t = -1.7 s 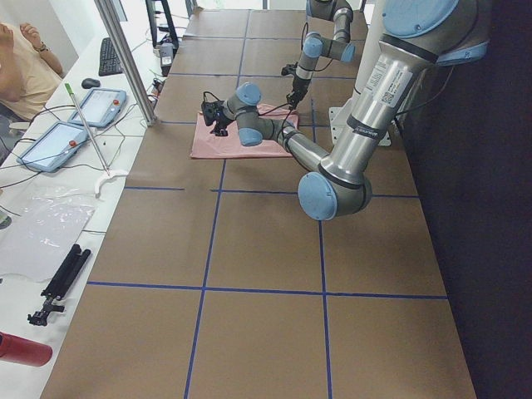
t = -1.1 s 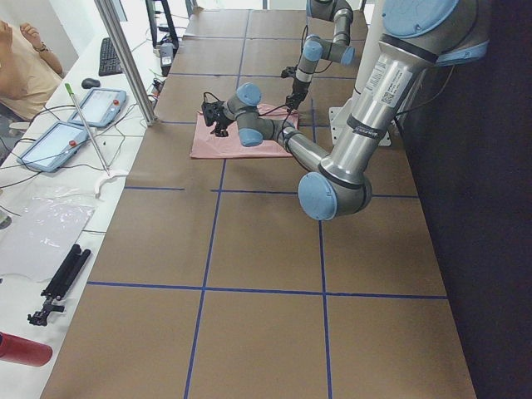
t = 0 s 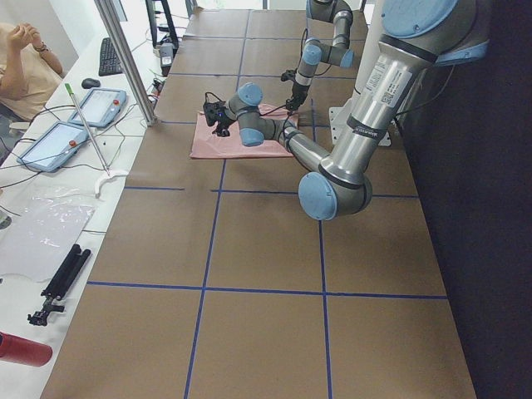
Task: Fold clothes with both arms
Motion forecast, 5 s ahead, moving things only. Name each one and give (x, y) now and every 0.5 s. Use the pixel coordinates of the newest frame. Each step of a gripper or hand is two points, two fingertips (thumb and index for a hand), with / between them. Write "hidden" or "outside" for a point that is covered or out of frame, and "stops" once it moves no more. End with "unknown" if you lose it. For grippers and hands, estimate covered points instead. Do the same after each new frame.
pink cloth: (247, 133) (247, 133) (247, 133) (247, 133) (247, 133) (247, 133) (247, 133) (247, 133) (247, 133) (253, 131) (259, 128)
hand on the left: (20, 30)/(27, 27) (20, 29)/(27, 27) (27, 31)/(35, 29) (41, 33)/(45, 30) (34, 27)/(34, 24) (27, 22)/(23, 17) (19, 20)/(15, 14) (10, 18)/(7, 11) (8, 19)/(5, 13) (7, 17)/(4, 11) (6, 14)/(2, 9)
hand on the right: (27, 32)/(22, 26) (27, 32)/(21, 26) (23, 36)/(16, 31) (15, 44)/(6, 41) (14, 43)/(6, 40) (14, 41)/(6, 38) (10, 36)/(3, 31) stops
robot's left gripper: (214, 134)/(212, 124) (215, 135)/(213, 125) (218, 136)/(216, 126) (248, 135)/(244, 126) (287, 144)/(281, 135) (298, 153)/(291, 145) (302, 156)/(295, 148) (305, 157)/(299, 150) (302, 154)/(301, 154) (303, 136)/(303, 136) (307, 118)/(306, 118)
robot's right gripper: (288, 116)/(294, 113) (291, 115)/(291, 115) (291, 113)/(292, 113) (292, 111)/(293, 111) (293, 111)/(293, 111) (293, 110)/(293, 110) (293, 110)/(293, 109) (293, 109)/(293, 109) (293, 109)/(293, 109) (297, 104)/(297, 104) (307, 78)/(307, 78)

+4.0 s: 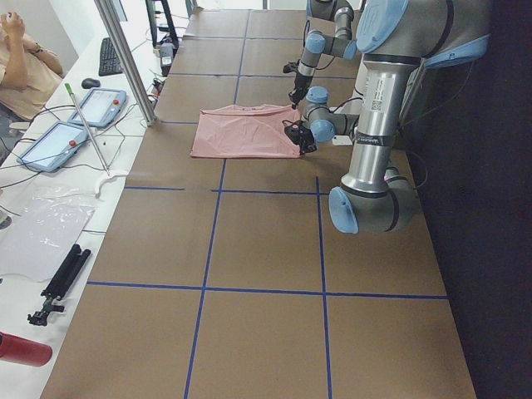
pink cloth: (247, 133) (253, 131) (260, 128) (264, 126) (259, 127) (252, 126) (247, 125) stops
hand on the left: (8, 19)/(5, 13) (7, 17)/(4, 11) (6, 14)/(2, 9) (5, 12)/(1, 7) (8, 15)/(4, 10) (7, 17)/(4, 12) (4, 18)/(1, 13) (5, 18)/(1, 13) (6, 18)/(2, 13) (16, 22)/(17, 17) (26, 26)/(33, 21)
hand on the right: (6, 33)/(2, 27) (6, 33)/(2, 28) (7, 33)/(2, 28) (8, 33)/(3, 28) (8, 35)/(3, 29) (8, 35)/(3, 30) (8, 35)/(3, 30) (9, 34)/(3, 29) (9, 34)/(3, 29) (16, 31)/(12, 25) (22, 28)/(21, 20)
robot's left gripper: (301, 154)/(301, 154) (304, 135)/(304, 135) (306, 118)/(306, 118) (279, 119)/(279, 119) (260, 128)/(259, 128) (235, 136)/(235, 136) (203, 149)/(200, 140) (213, 160)/(212, 150) (201, 201)/(206, 190) (207, 253)/(215, 238) (222, 267)/(230, 245)
robot's right gripper: (293, 109)/(293, 109) (298, 103)/(298, 103) (306, 78)/(306, 78) (272, 82)/(273, 82) (244, 91)/(244, 91) (231, 104)/(231, 104) (214, 100)/(222, 97) (217, 80)/(228, 76) (234, 39)/(238, 34) (247, 9)/(248, 4) (252, 9)/(253, 2)

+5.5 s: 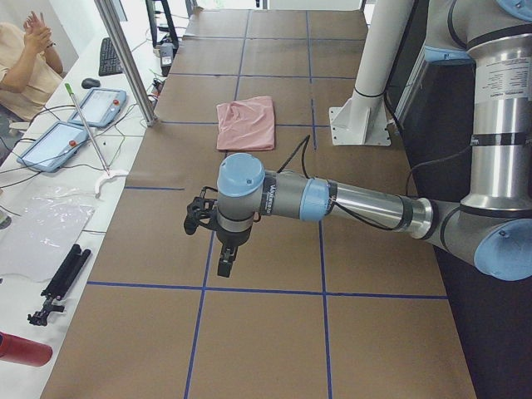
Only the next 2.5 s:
hand on the left: (32, 28)/(43, 22) (27, 28)/(37, 25) (23, 29)/(32, 27) (21, 31)/(30, 29) stops
hand on the right: (29, 22)/(32, 12) (26, 24)/(24, 18) (24, 27)/(18, 23) (23, 29)/(16, 26) (23, 32)/(15, 28) (22, 34)/(14, 30)
robot's left gripper: (226, 274)/(234, 244) (235, 284)/(238, 253) (228, 269)/(235, 240) (227, 267)/(233, 239) (232, 272)/(239, 243) (235, 279)/(240, 251)

